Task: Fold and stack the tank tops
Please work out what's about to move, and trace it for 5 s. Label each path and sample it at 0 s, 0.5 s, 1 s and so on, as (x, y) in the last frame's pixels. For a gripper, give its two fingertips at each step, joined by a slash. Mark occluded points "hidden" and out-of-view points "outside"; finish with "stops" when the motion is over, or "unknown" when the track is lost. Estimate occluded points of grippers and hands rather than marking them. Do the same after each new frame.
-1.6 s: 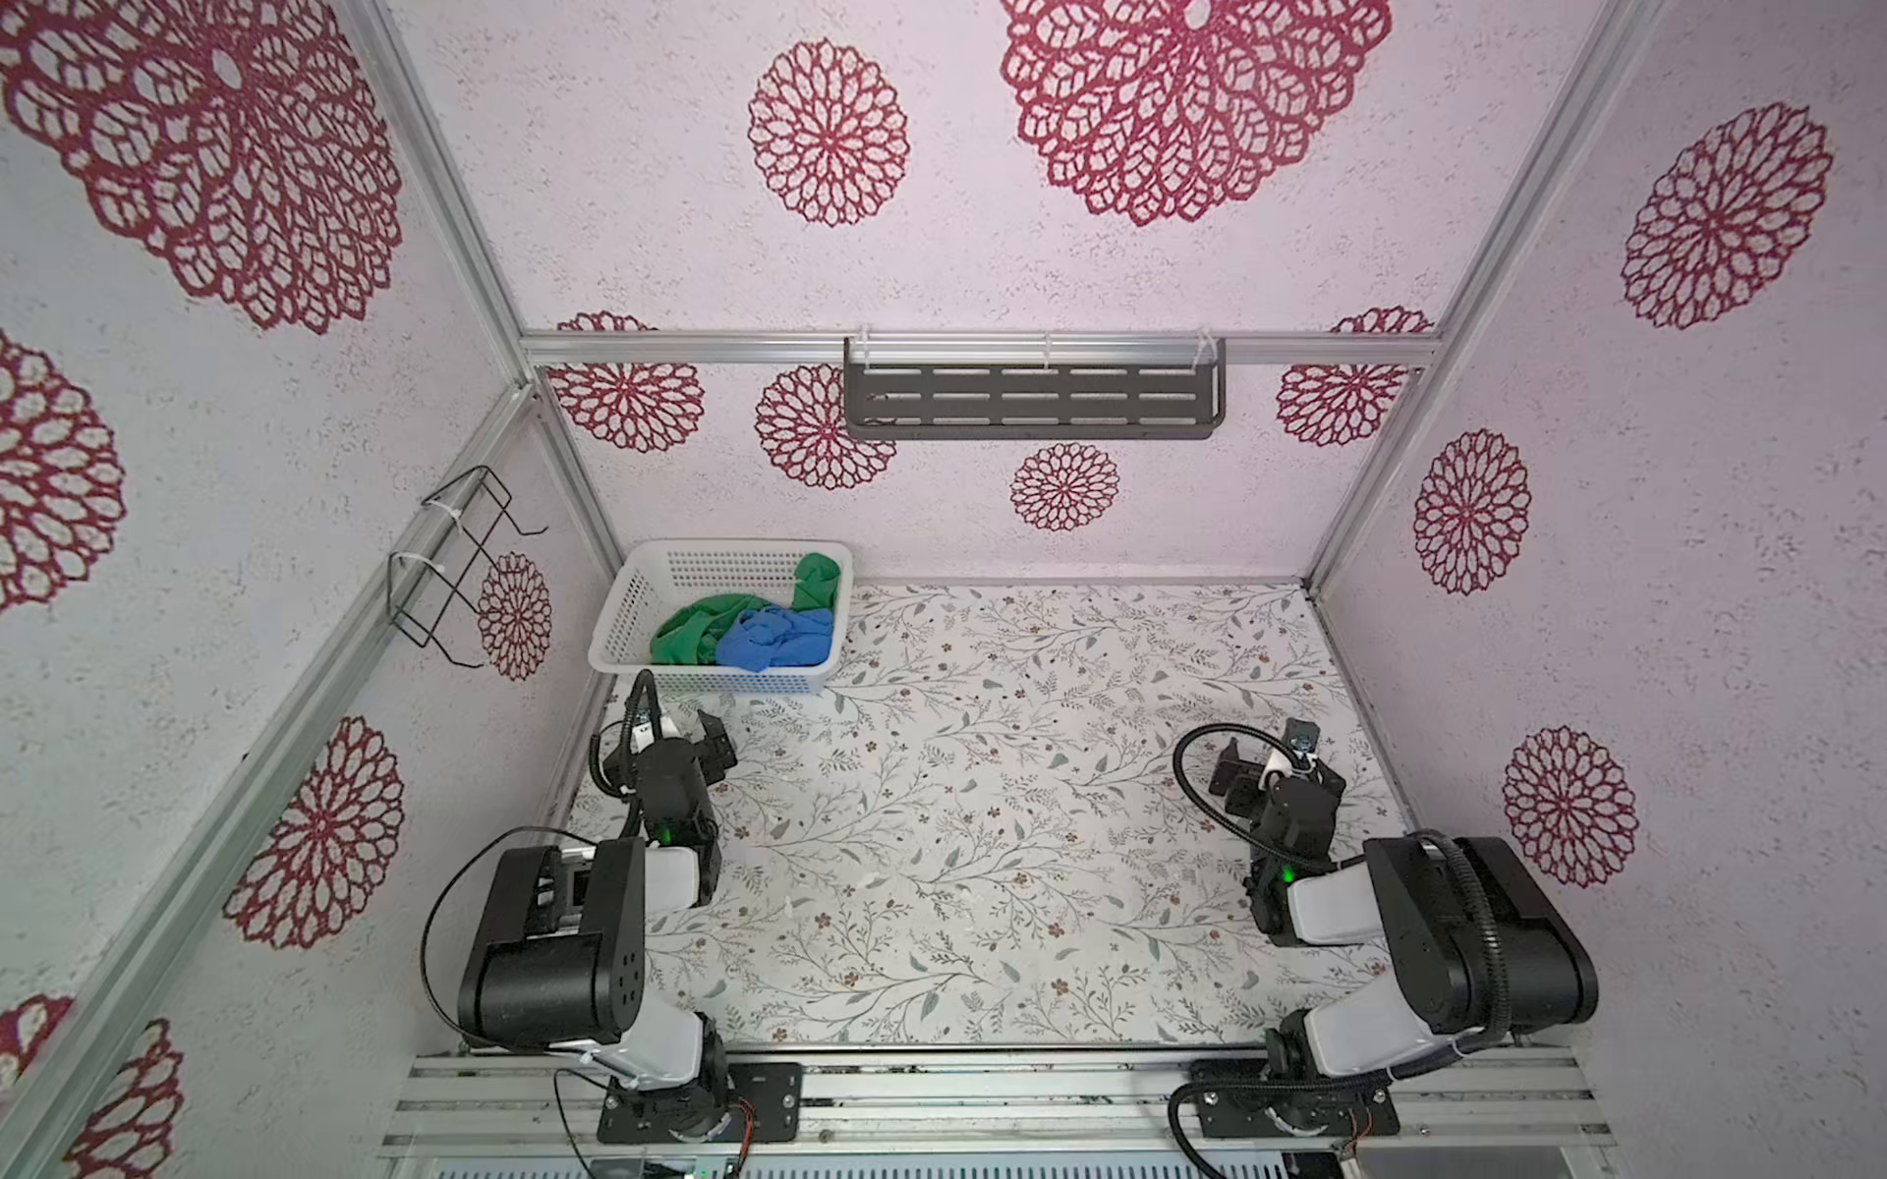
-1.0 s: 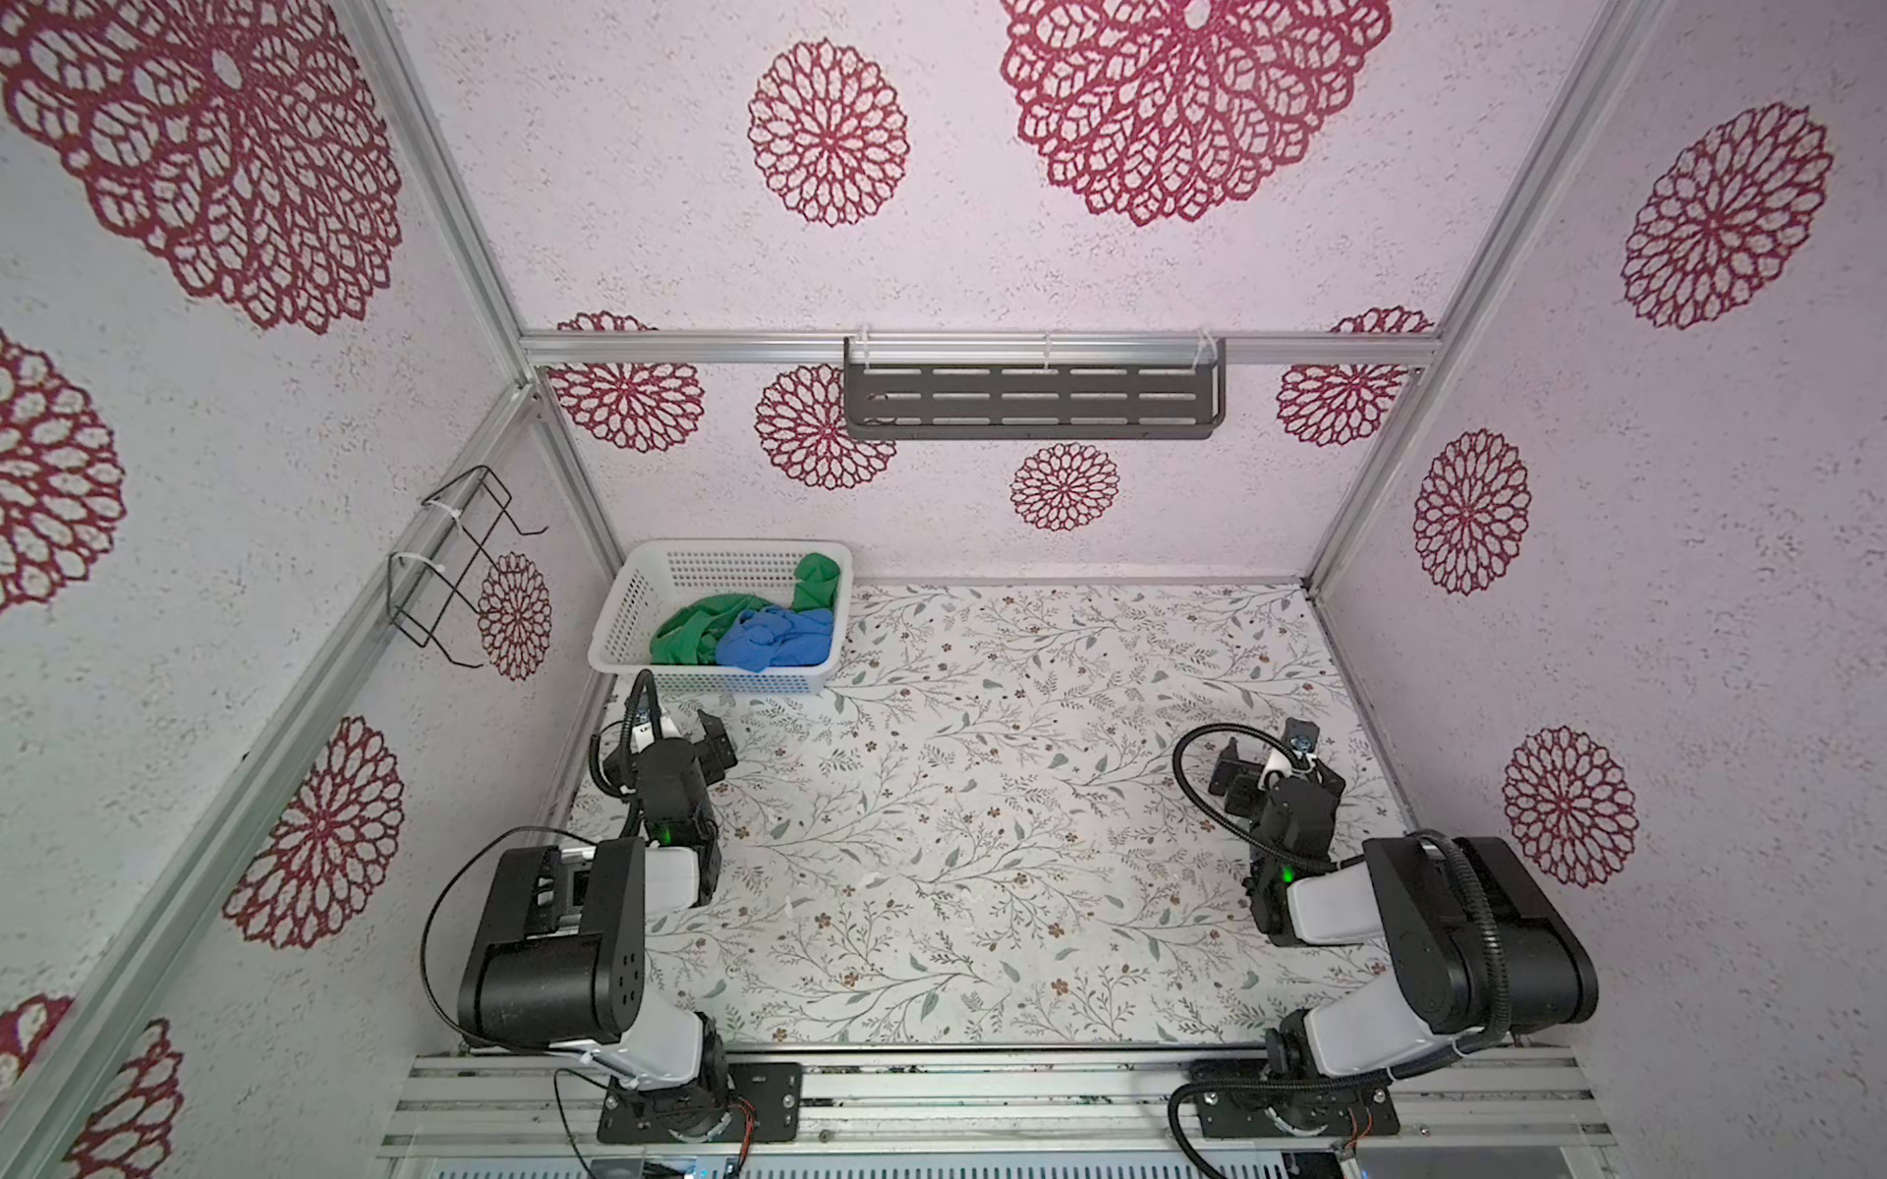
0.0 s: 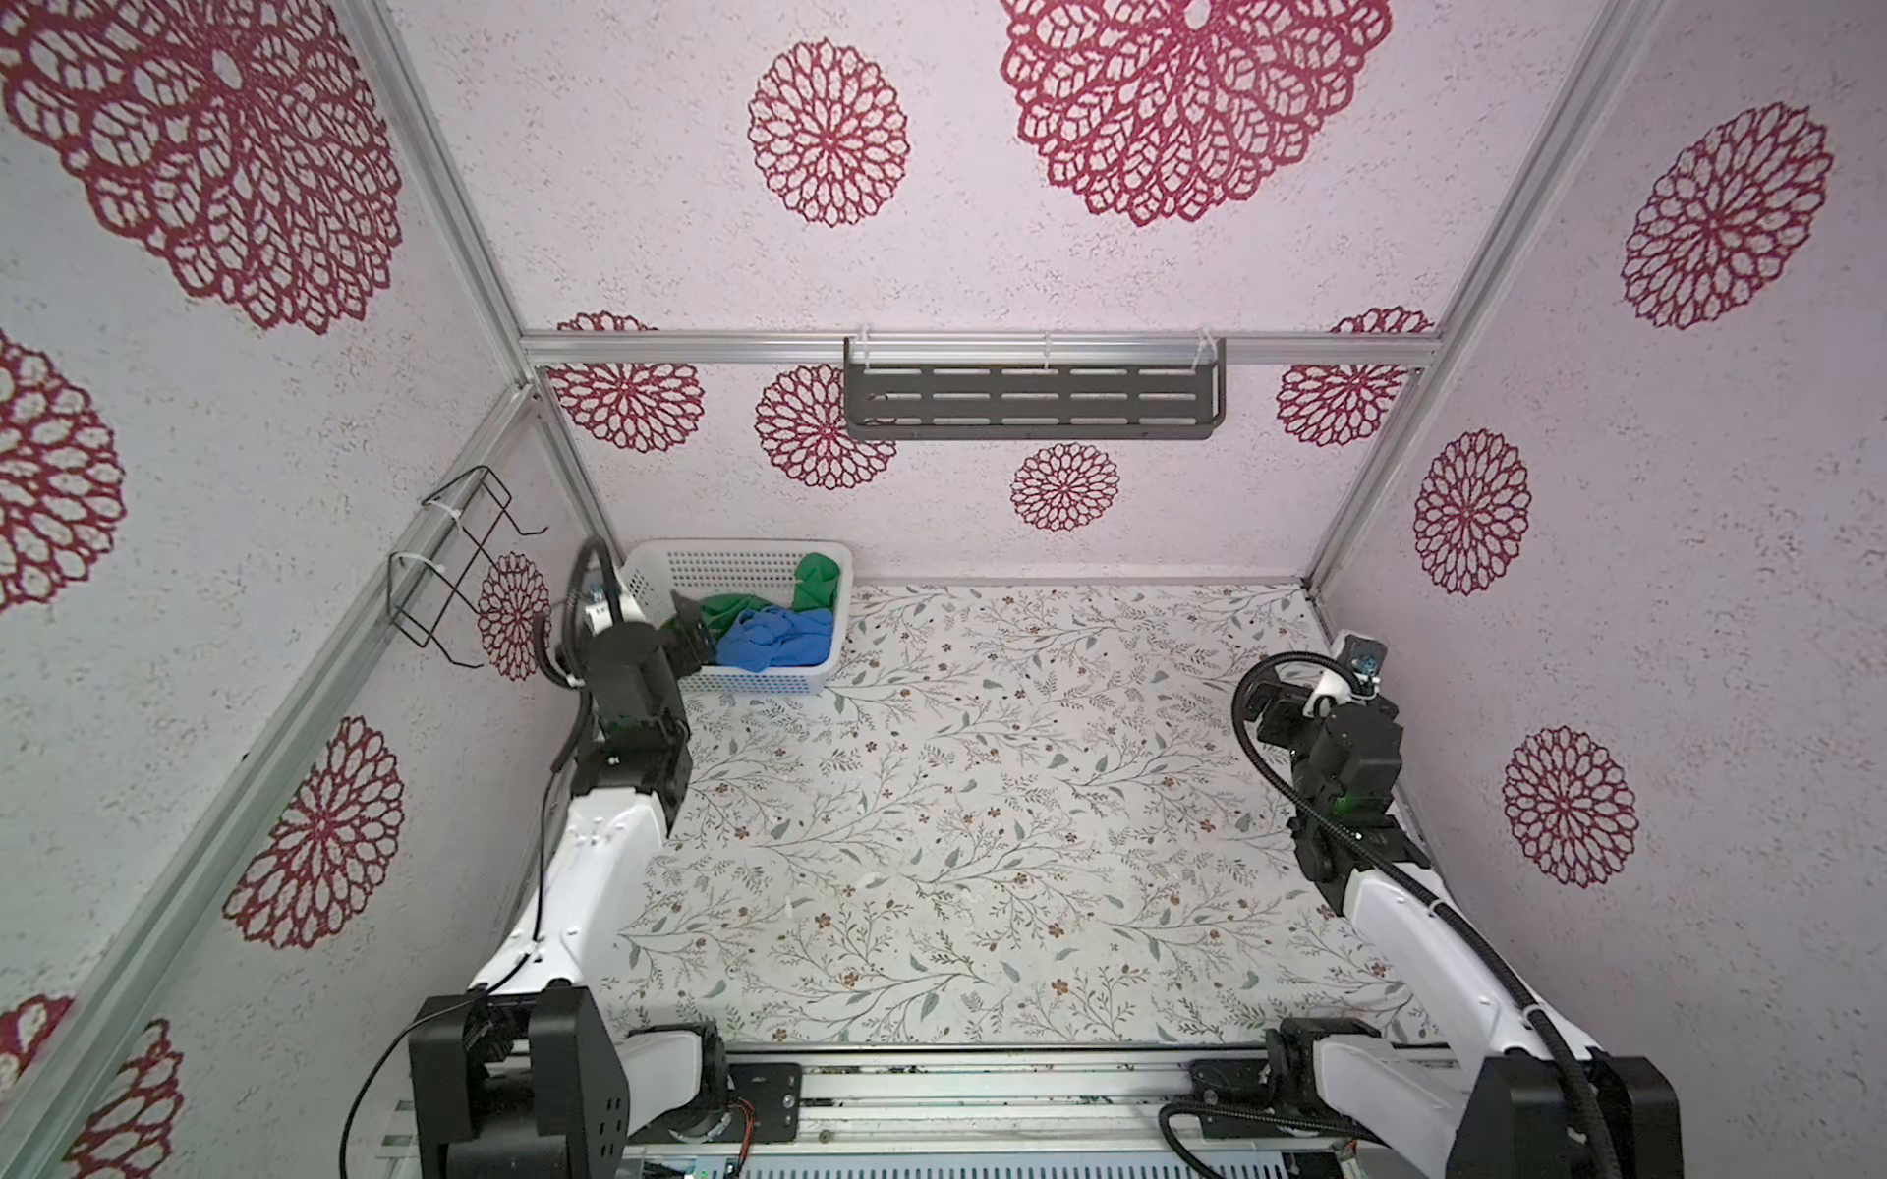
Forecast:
green tank top: (740, 616) (740, 616) (740, 616) (739, 611) (743, 542) (896, 557) (936, 662) (953, 709) (955, 716) (955, 707) (965, 721)
robot's left gripper: (589, 621)/(673, 593) (689, 583)/(749, 574) (670, 638)/(711, 618) (711, 618)/(712, 618) (756, 440)/(757, 439) (865, 381)/(866, 381) (986, 538)/(987, 538) (951, 603)/(1004, 593) (812, 625)/(872, 607) (768, 768)/(822, 739) (778, 772)/(829, 741)
robot's right gripper: (1262, 663)/(1346, 683) (1223, 752)/(1300, 772) (1224, 774)/(1301, 797) (1224, 775)/(1301, 799) (1214, 781)/(1288, 804) (1205, 769)/(1277, 791) (1192, 782)/(1261, 809) (1135, 804)/(1202, 821) (1002, 845)/(1053, 830) (921, 832)/(948, 821) (966, 841)/(969, 841)

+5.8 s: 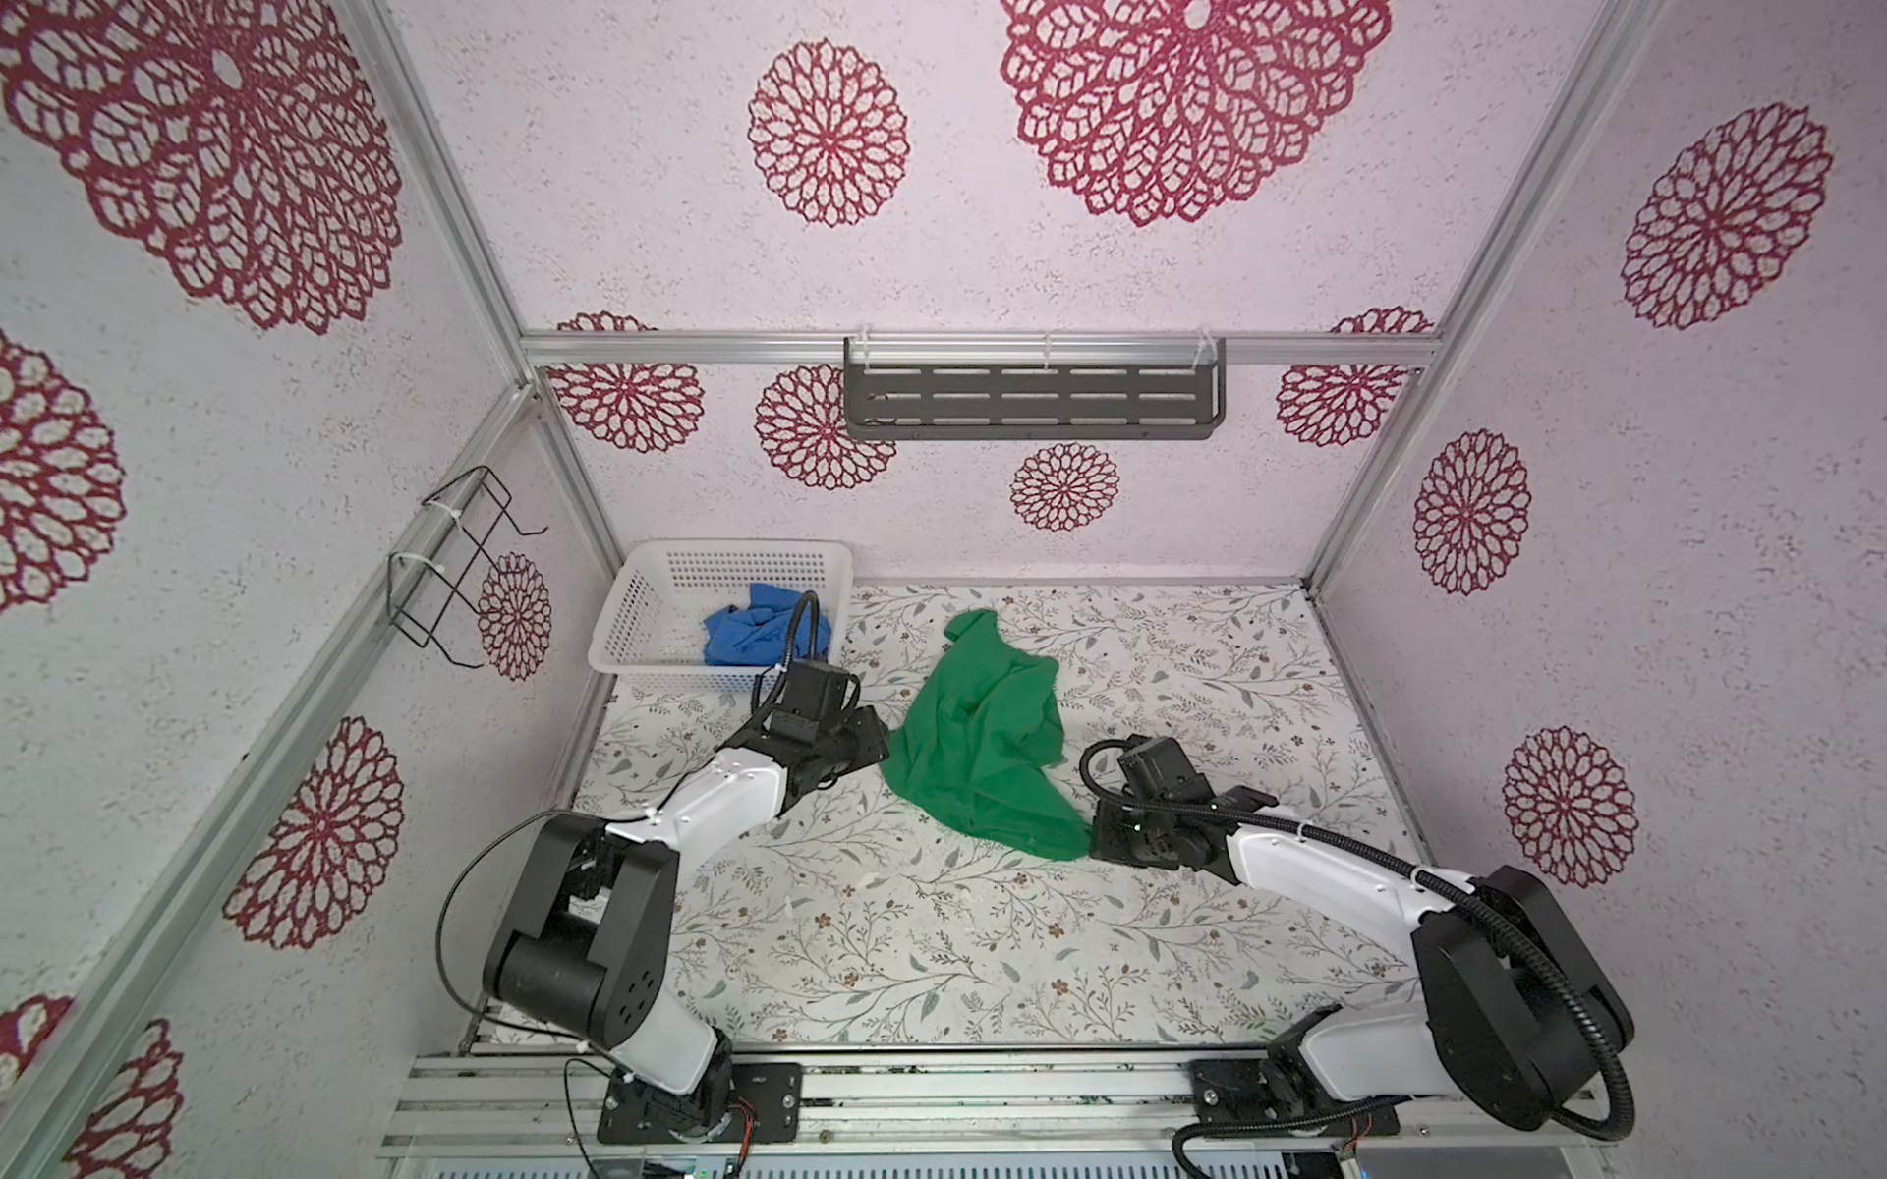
green tank top: (982, 743) (982, 743) (985, 746) (985, 746) (978, 687) (968, 671) (1000, 814) (1007, 850) stops
robot's left gripper: (855, 745)/(887, 732) (864, 723)/(885, 718) (870, 743)/(894, 736) (883, 748)/(883, 748) (848, 585)/(848, 585) (737, 524)/(738, 524) (832, 680)/(832, 680) (886, 832)/(886, 832) (824, 811)/(869, 795) (937, 842)/(957, 841) (926, 860)/(951, 859)
robot's right gripper: (1096, 839)/(1098, 840) (1099, 834)/(1101, 834) (1102, 840)/(1104, 840) (1105, 841)/(1107, 842) (1111, 697)/(1112, 697) (1191, 565)/(1193, 565) (1156, 673)/(1158, 673) (1142, 827)/(1174, 831) (1111, 868)/(1137, 875) (1120, 845)/(1147, 854) (1131, 841)/(1160, 850)

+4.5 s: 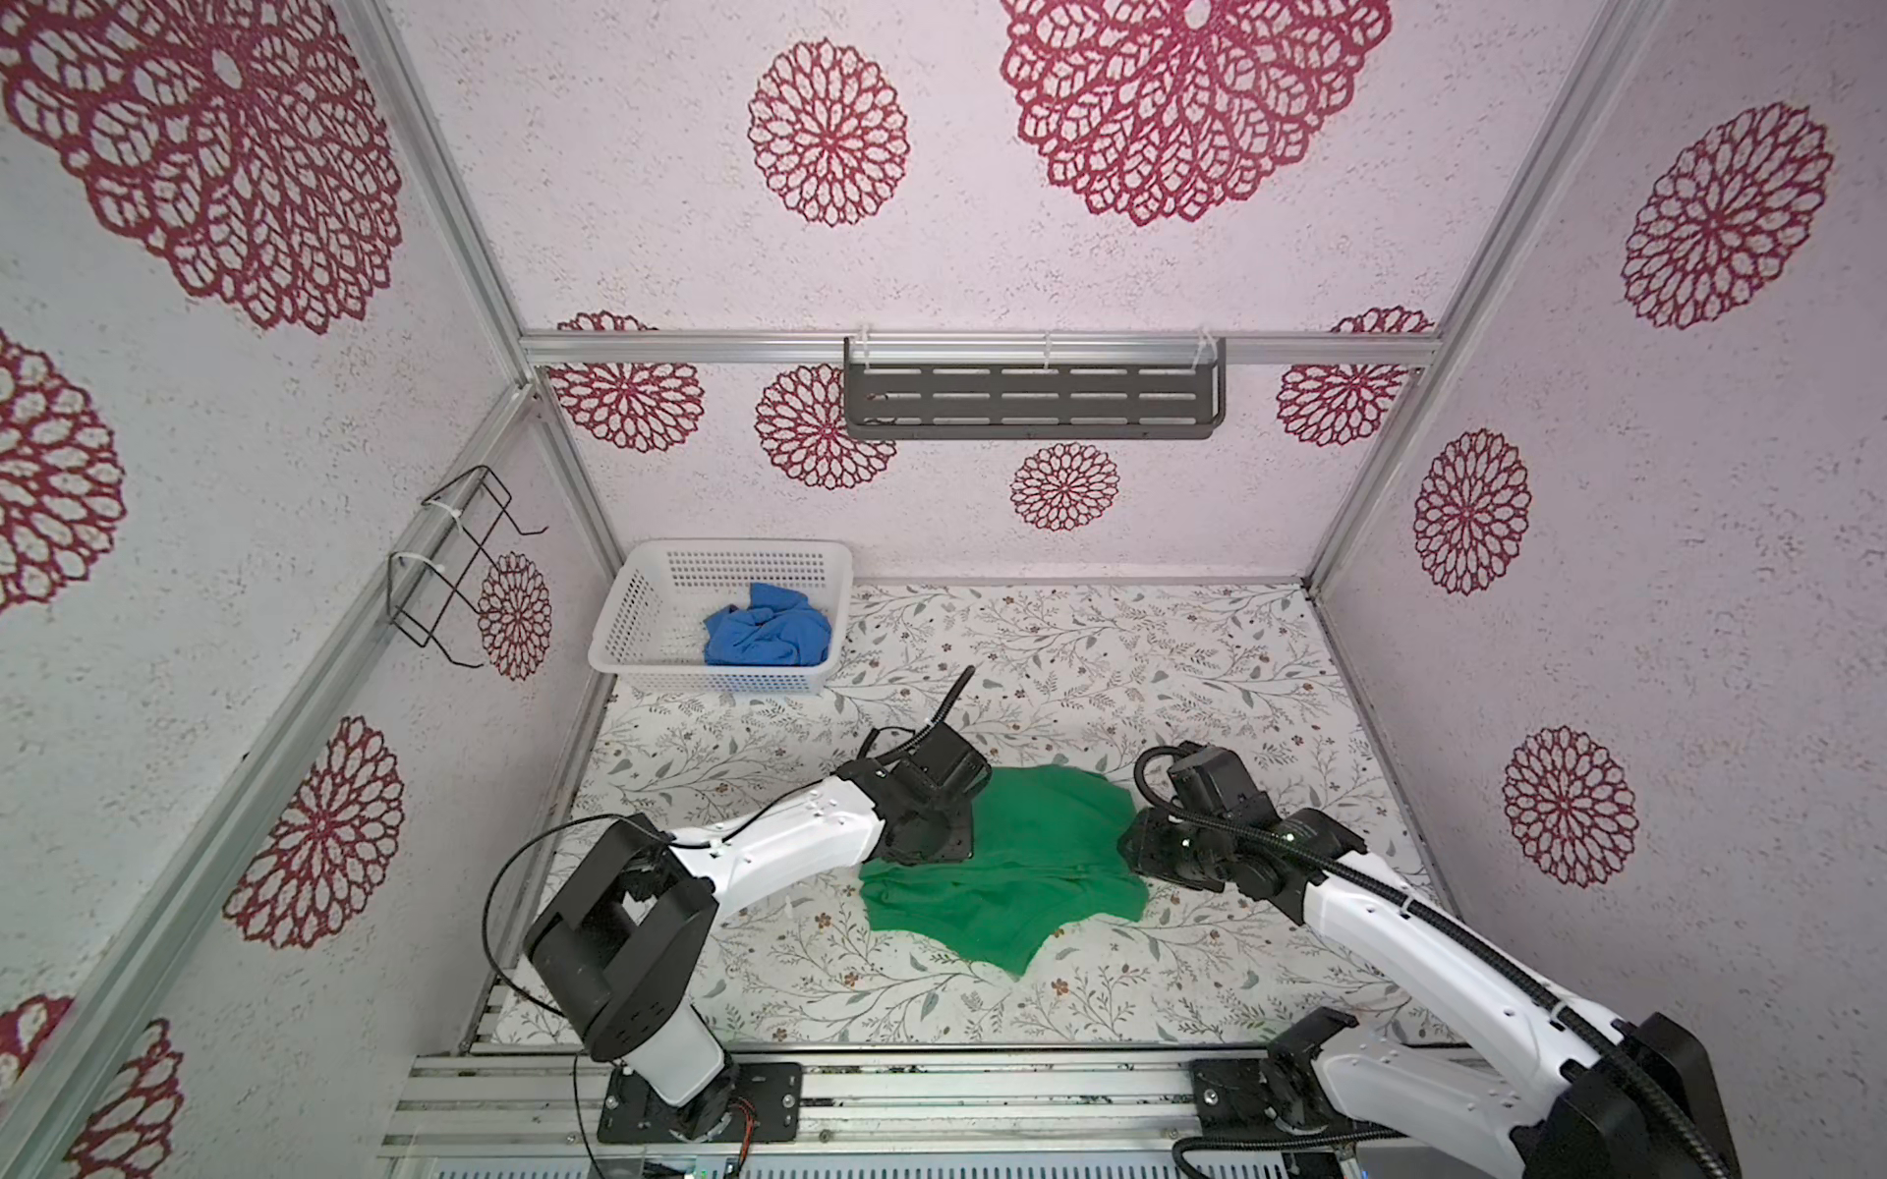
green tank top: (1005, 858) (1005, 858) (1005, 858) (1005, 858) (969, 854) (932, 855) (911, 861) stops
robot's left gripper: (937, 842)/(957, 841) (925, 860)/(951, 859) (932, 862)/(943, 862) (940, 835)/(940, 835) (886, 778)/(887, 778) (761, 844)/(761, 843) (766, 834)/(766, 834) (768, 837)/(768, 837) (767, 830)/(767, 830) (754, 822)/(754, 822) (752, 822)/(753, 822)
robot's right gripper: (1120, 845)/(1147, 854) (1131, 841)/(1160, 850) (1132, 844)/(1161, 853) (1131, 848)/(1160, 857) (1111, 854)/(1140, 863) (1075, 865)/(1096, 869) (1024, 814)/(1038, 816) (1004, 806)/(1006, 807) (1011, 809)/(1027, 810) (993, 817)/(1014, 821) (1010, 821)/(1034, 826)

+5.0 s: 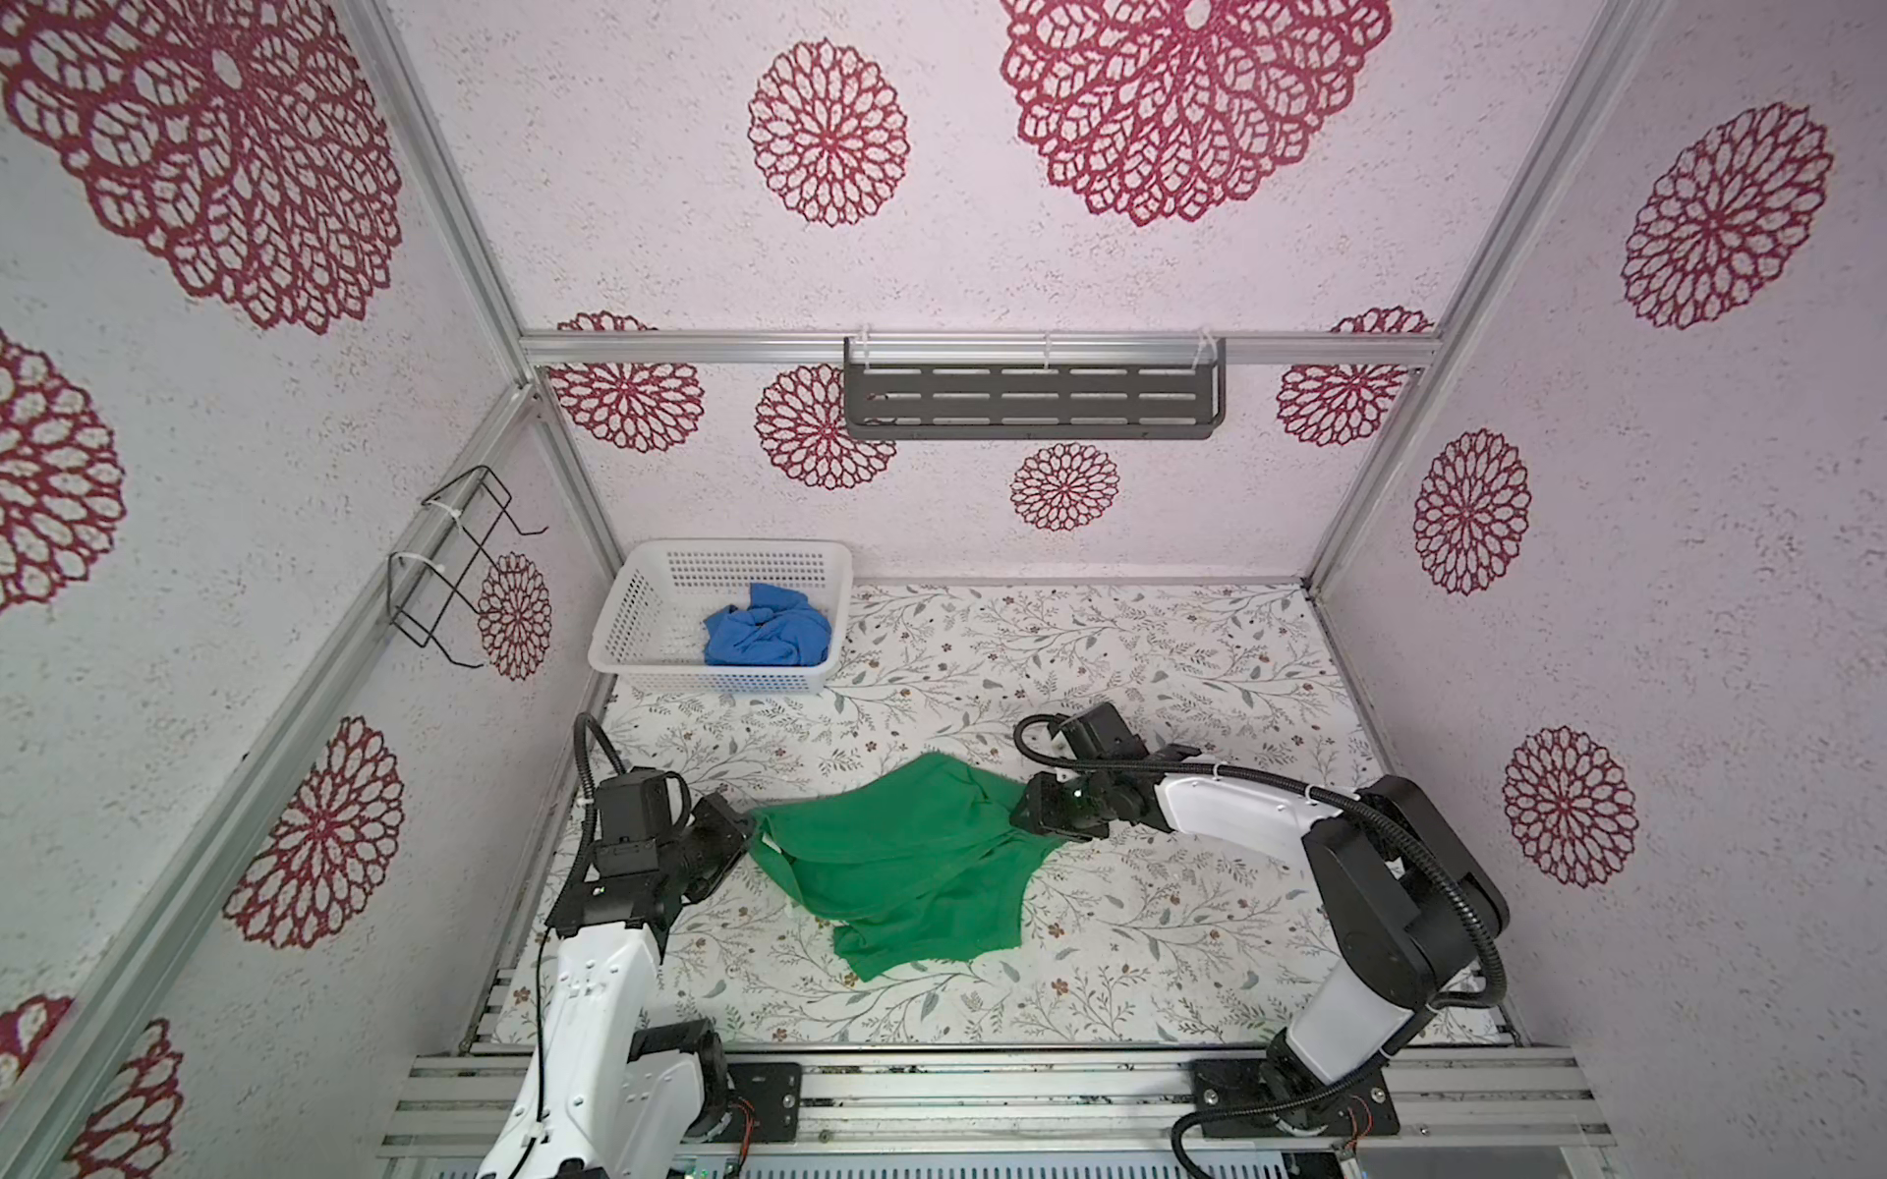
green tank top: (914, 861) (912, 857) (900, 832) (893, 770) (965, 687) (992, 699) (972, 794) (970, 816) stops
robot's left gripper: (752, 822)/(753, 822) (752, 822)/(752, 822) (724, 696)/(725, 695) (752, 717)/(752, 717) (793, 531)/(794, 531) (838, 678)/(838, 678) (793, 867)/(793, 867) stops
robot's right gripper: (1010, 821)/(1034, 826) (990, 831)/(1004, 833) (1016, 730)/(1018, 730) (1066, 707)/(1068, 707) (1206, 538)/(1208, 538) (1146, 660)/(1147, 659) (1127, 913)/(1135, 913) (1087, 885)/(1093, 886) (1069, 900)/(1085, 901) (1084, 922)/(1093, 922) (1074, 936)/(1093, 933)

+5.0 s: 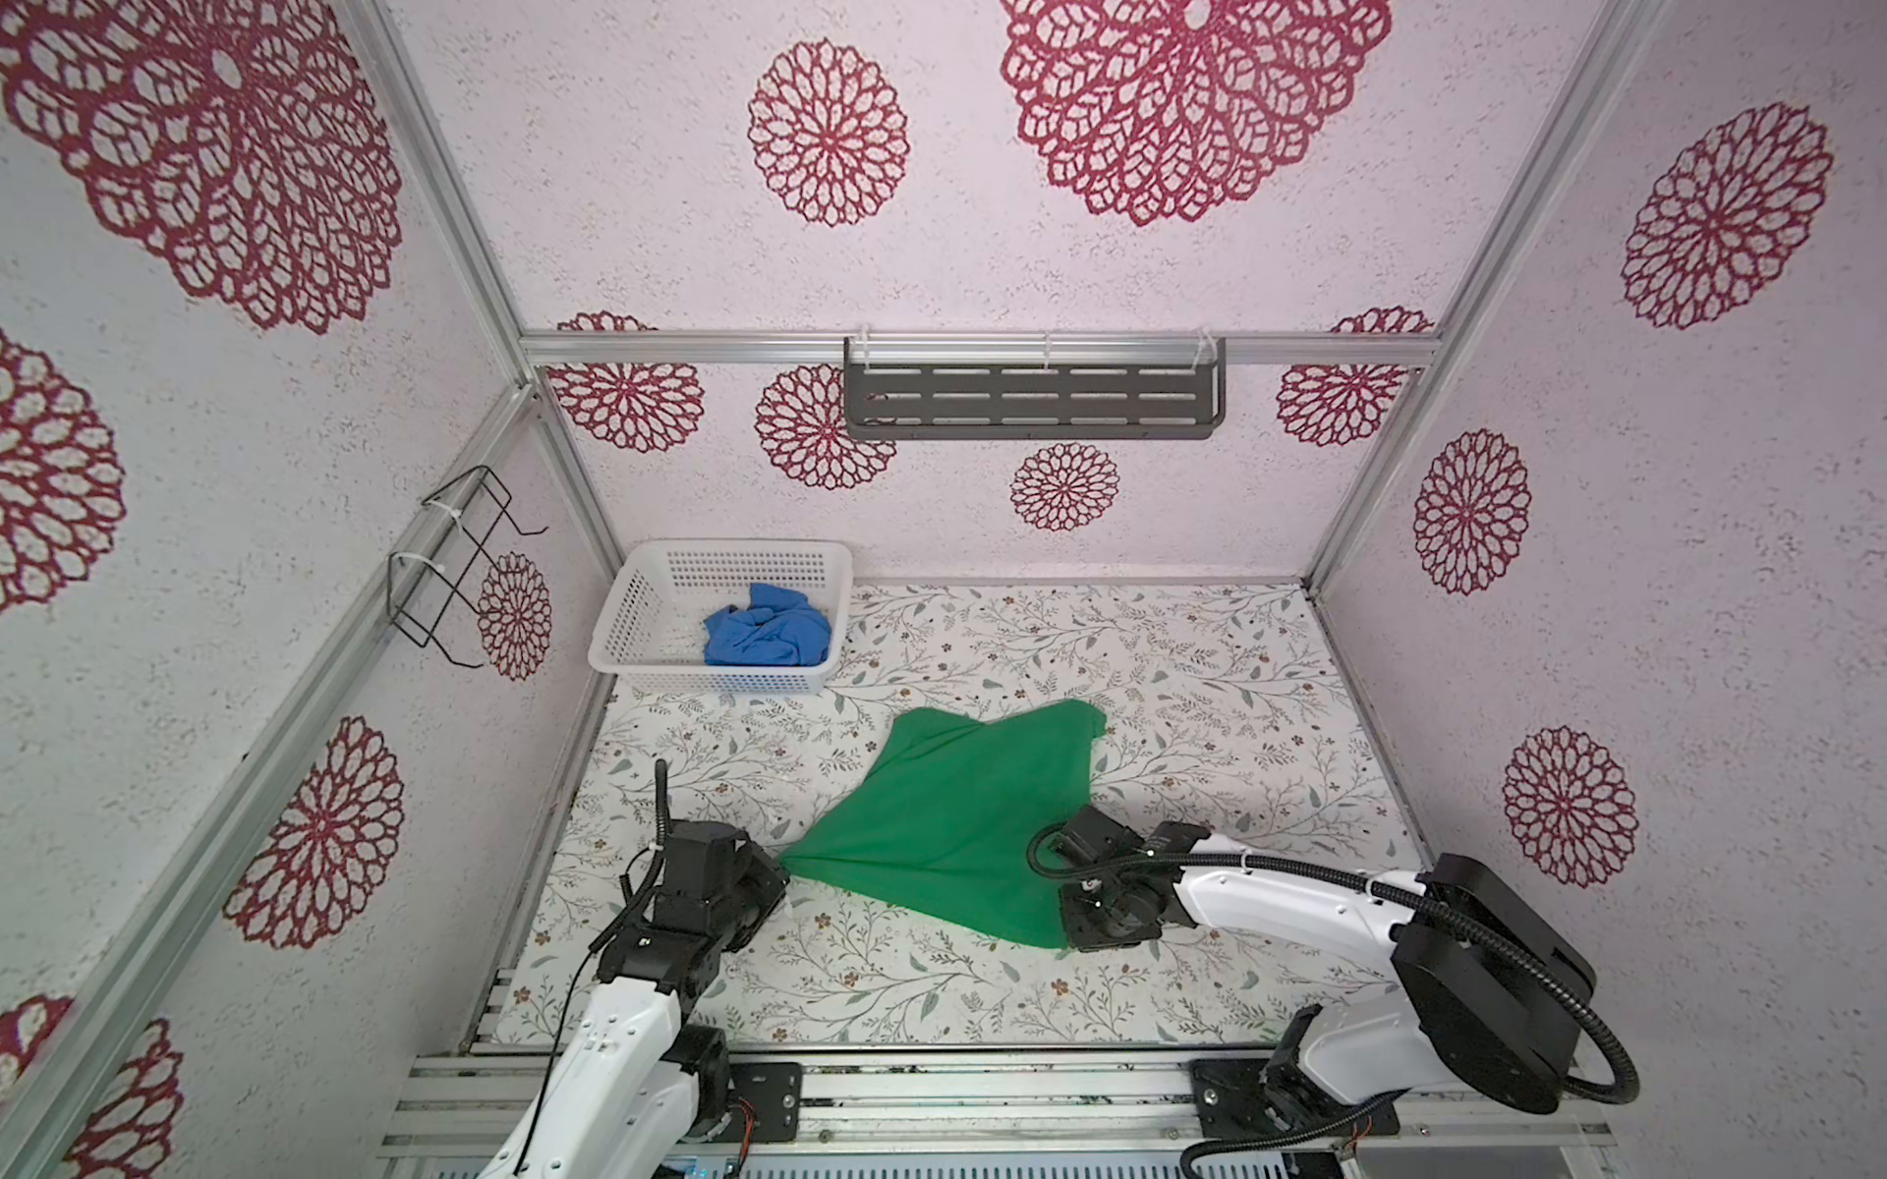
green tank top: (967, 816) (967, 816) (960, 795) (944, 688) (952, 623) (980, 629) (1014, 553) (1024, 597) (1026, 740) (1047, 825) (1047, 825)
robot's left gripper: (780, 871)/(780, 871) (780, 872)/(780, 872) (777, 838)/(777, 838) (757, 540)/(757, 540) (718, 499)/(719, 499) (764, 506)/(765, 506) (827, 401)/(827, 401) (829, 525)/(829, 525) (838, 797)/(838, 797) (778, 894)/(823, 857) (881, 691)/(906, 682)
robot's right gripper: (1074, 936)/(1093, 933) (1061, 937)/(1084, 933) (1080, 896)/(1082, 896) (1131, 634)/(1133, 634) (1215, 538)/(1218, 538) (1211, 539)/(1214, 539) (1214, 452)/(1217, 452) (1224, 582)/(1226, 582) (1211, 861)/(1213, 862) (1222, 920)/(1251, 937) (1148, 914)/(1171, 919)

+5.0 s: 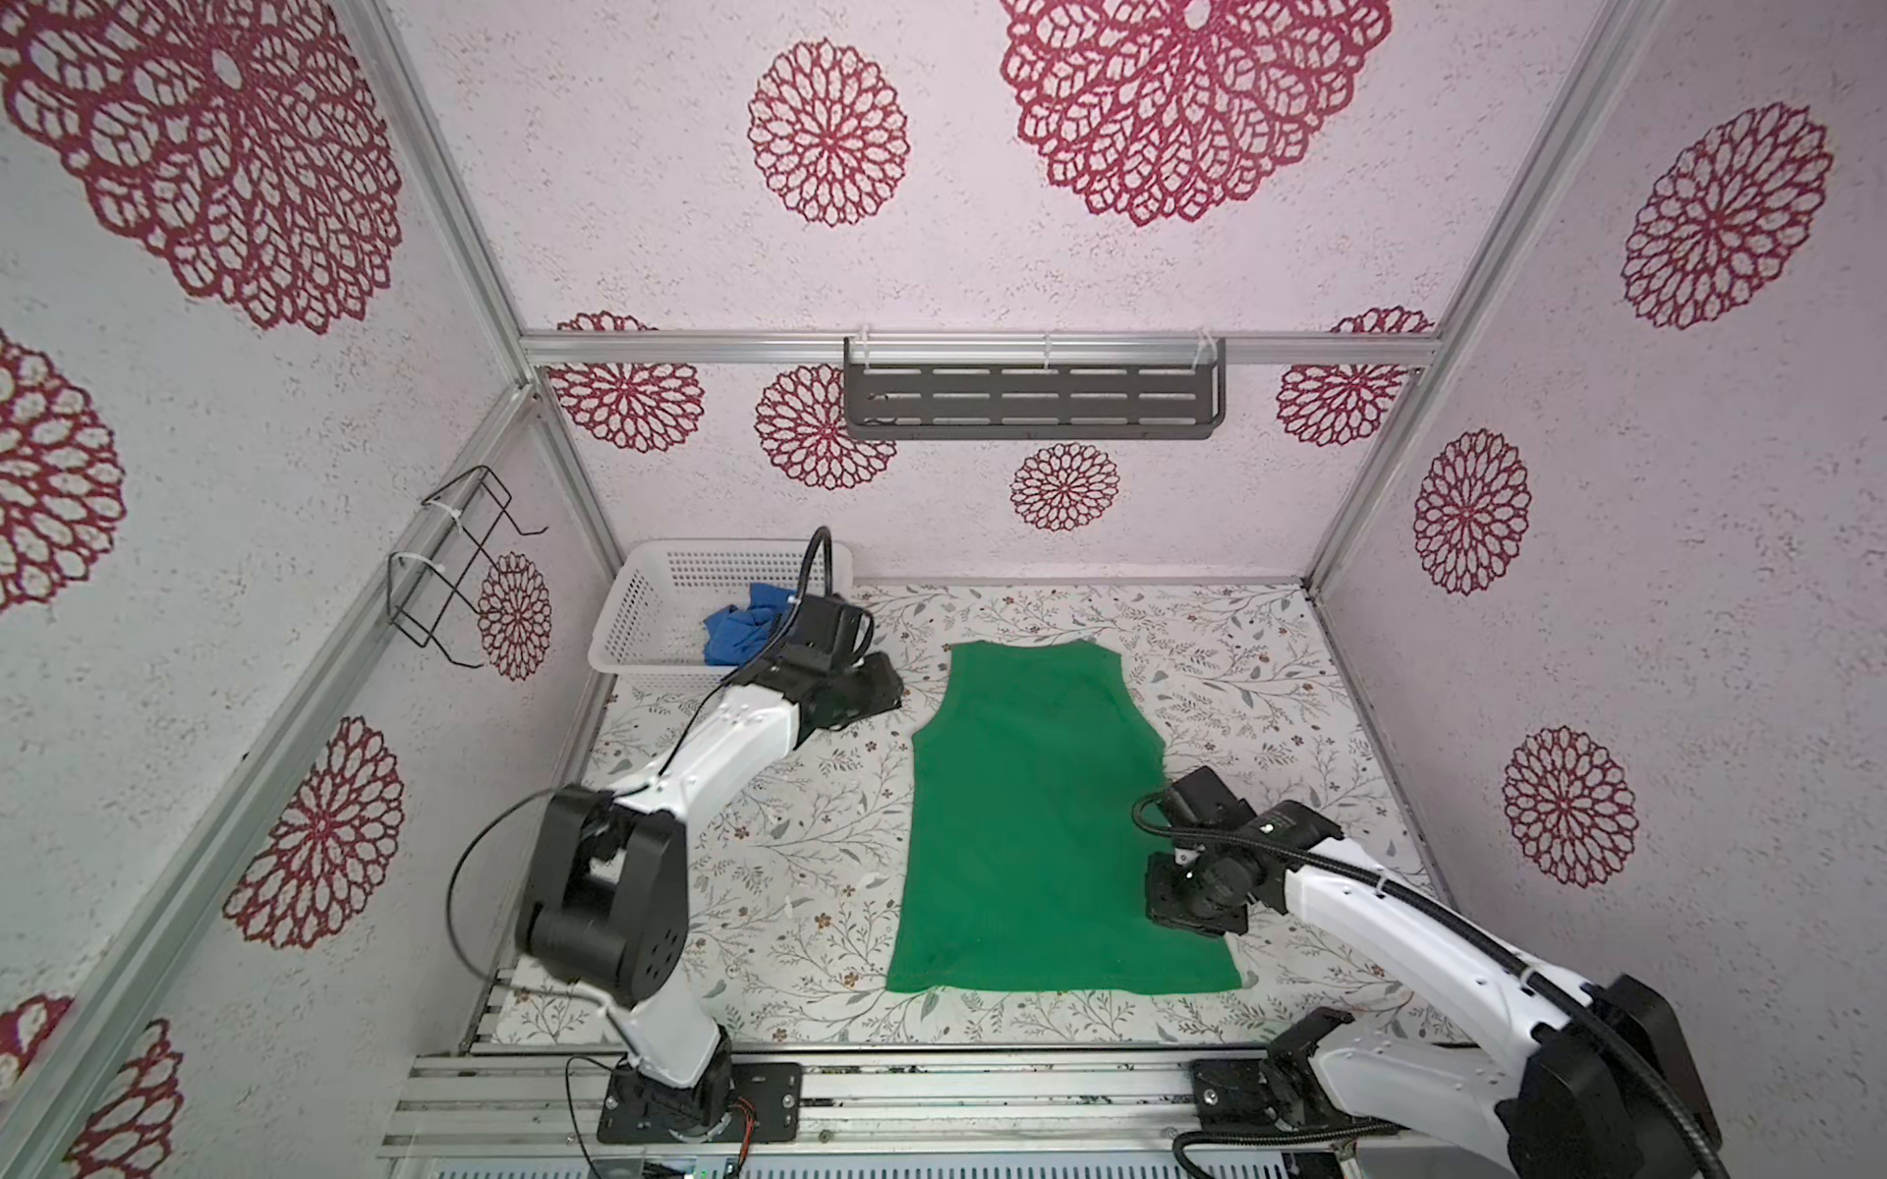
green tank top: (1047, 825) (1047, 825) (1040, 827) (1041, 830) (1023, 829) (1001, 828) (997, 828) (992, 824) (984, 816) (976, 808) (970, 805)
robot's left gripper: (881, 691)/(906, 682) (994, 685)/(1003, 684) (975, 705)/(977, 704) (912, 745)/(912, 744) (872, 822)/(872, 822) (846, 773)/(860, 762) (925, 707)/(935, 704) (905, 748)/(913, 744) (854, 724)/(872, 713) (942, 850)/(958, 846) (920, 935)/(935, 930)
robot's right gripper: (1148, 914)/(1171, 919) (1141, 917)/(1158, 922) (1165, 904)/(1177, 907) (1187, 831)/(1198, 833) (1140, 708)/(1154, 709) (1154, 707)/(1173, 710) (1131, 823)/(1143, 826) (1143, 820)/(1154, 823) (1162, 760)/(1182, 765) (1151, 891)/(1162, 894) (1175, 935)/(1184, 937)

